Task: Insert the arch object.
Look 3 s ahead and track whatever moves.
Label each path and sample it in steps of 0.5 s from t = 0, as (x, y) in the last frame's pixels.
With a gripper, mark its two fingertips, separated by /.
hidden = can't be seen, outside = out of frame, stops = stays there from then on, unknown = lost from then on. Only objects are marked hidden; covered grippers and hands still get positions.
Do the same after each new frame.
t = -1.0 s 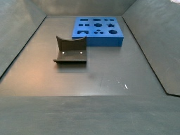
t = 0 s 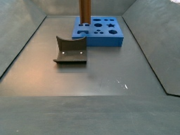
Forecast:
brown arch peg: (85, 7) (82, 15) (82, 15) (83, 16) (84, 18) (84, 20) (85, 23)
robot gripper: outside (73, 4)/(88, 4) (73, 3)/(88, 3) (74, 6)/(89, 6) (76, 9)/(90, 8) (77, 12)/(91, 12) (77, 16)/(91, 16)

